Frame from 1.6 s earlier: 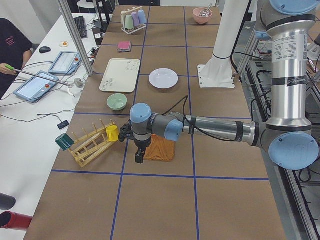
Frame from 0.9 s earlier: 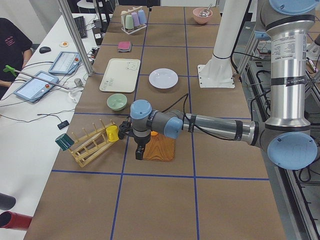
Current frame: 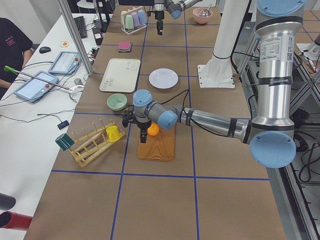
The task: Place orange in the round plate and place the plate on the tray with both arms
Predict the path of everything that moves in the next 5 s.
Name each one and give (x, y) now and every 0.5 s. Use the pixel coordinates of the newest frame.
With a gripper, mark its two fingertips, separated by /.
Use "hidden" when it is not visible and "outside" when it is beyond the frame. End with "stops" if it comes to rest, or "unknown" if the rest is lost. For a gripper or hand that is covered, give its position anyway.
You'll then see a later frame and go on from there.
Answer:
orange: (154, 130) (154, 130) (154, 130) (154, 129) (154, 129) (154, 128) (153, 125) (150, 104) (153, 86) (162, 76) (162, 76)
robot's left gripper: (144, 141)/(146, 128) (147, 132)/(148, 120) (150, 130)/(151, 118) (151, 133)/(151, 122) (150, 134)/(150, 122) (151, 134)/(151, 124) (150, 131)/(151, 122) (146, 110)/(145, 102) (151, 90)/(149, 83) (160, 80)/(158, 74) (163, 80)/(162, 74)
robot's right gripper: (161, 35)/(159, 35) (168, 46)/(166, 46) (175, 53)/(173, 54) (176, 55)/(174, 56) (176, 55)/(174, 56) (176, 55)/(174, 56) (174, 55)/(173, 56) (167, 58)/(167, 61) (157, 59)/(158, 62) (155, 62)/(157, 64) (159, 65)/(160, 66)

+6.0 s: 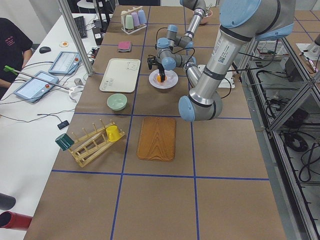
orange: (162, 79) (163, 81) (162, 82) (162, 84) (154, 81) (140, 74) hidden hidden hidden (119, 74) (119, 74)
white round plate: (163, 79) (163, 80) (163, 80) (162, 81) (156, 78) (143, 71) (130, 73) (126, 74) (125, 73) stops
robot's left gripper: (162, 82)/(161, 74) (159, 81)/(158, 72) (157, 81)/(156, 72) (156, 81)/(155, 71) (155, 81)/(154, 71) (147, 89)/(148, 79) (137, 102)/(140, 91) (135, 108)/(138, 98) (135, 109)/(139, 99) (134, 110)/(138, 100) (132, 120)/(137, 109)
robot's right gripper: (163, 68)/(164, 69) (165, 70)/(166, 71) (165, 70)/(166, 71) (166, 69)/(166, 69) (163, 65)/(163, 65) (150, 58)/(150, 58) (138, 63)/(138, 63) (133, 64)/(133, 64) (129, 61)/(132, 63) (136, 53)/(140, 51) (142, 38)/(143, 33)

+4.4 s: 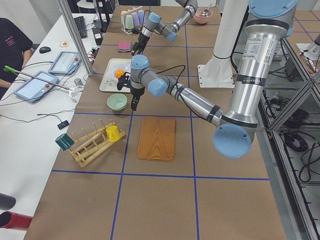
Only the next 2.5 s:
robot's left gripper: (134, 110)/(138, 100) (133, 116)/(137, 105) (129, 137)/(136, 126) (135, 154)/(142, 141) (142, 156)/(148, 141) (143, 157)/(149, 142)
robot's right gripper: (133, 55)/(138, 55) (143, 42)/(144, 37) (139, 22)/(139, 17) (142, 9)/(142, 5) (155, 8)/(154, 3) (158, 8)/(157, 3)

